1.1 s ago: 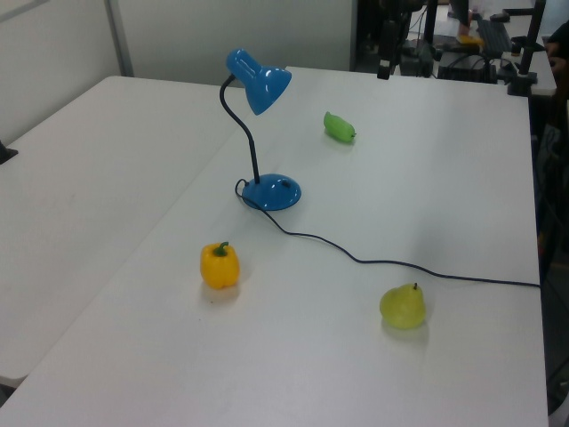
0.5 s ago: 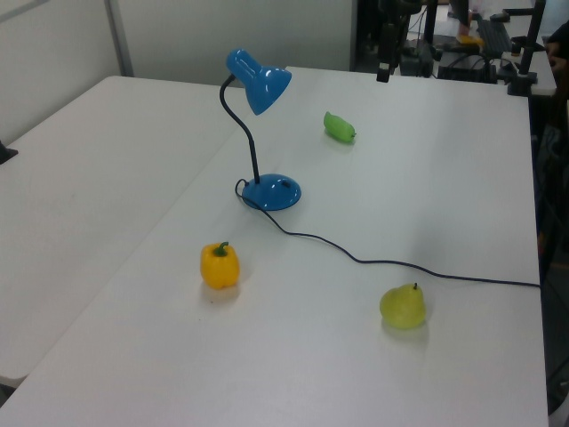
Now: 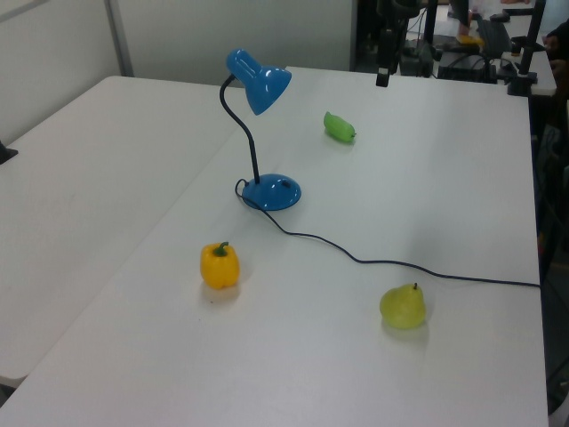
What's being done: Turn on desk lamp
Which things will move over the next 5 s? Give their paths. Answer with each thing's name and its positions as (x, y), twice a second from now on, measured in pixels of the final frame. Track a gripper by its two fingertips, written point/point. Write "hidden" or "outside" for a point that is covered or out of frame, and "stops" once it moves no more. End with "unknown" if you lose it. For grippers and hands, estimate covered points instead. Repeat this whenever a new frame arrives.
gripper: (390, 72)/(382, 85) (386, 83)/(383, 88) (385, 87)/(385, 87) (389, 103)/(389, 103) (377, 130)/(377, 130) (356, 150)/(356, 151) (329, 165)/(329, 165) (308, 169)/(308, 169) (287, 172)/(287, 172) (282, 175)/(282, 176) (282, 179)/(282, 179)

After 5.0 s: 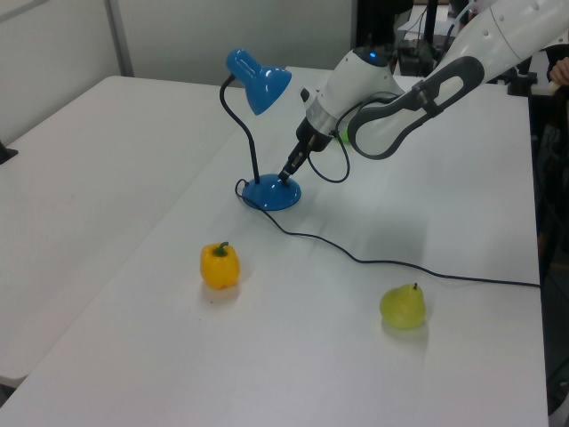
gripper: (282, 178)/(282, 178) (282, 180)/(282, 180) (282, 180)/(282, 181) (282, 181)/(282, 181) (282, 181)/(282, 182) (285, 173)/(284, 173) (327, 165)/(325, 169) (380, 121)/(373, 139) (422, 71)/(415, 87) (421, 57)/(410, 71) (393, 55)/(383, 69)

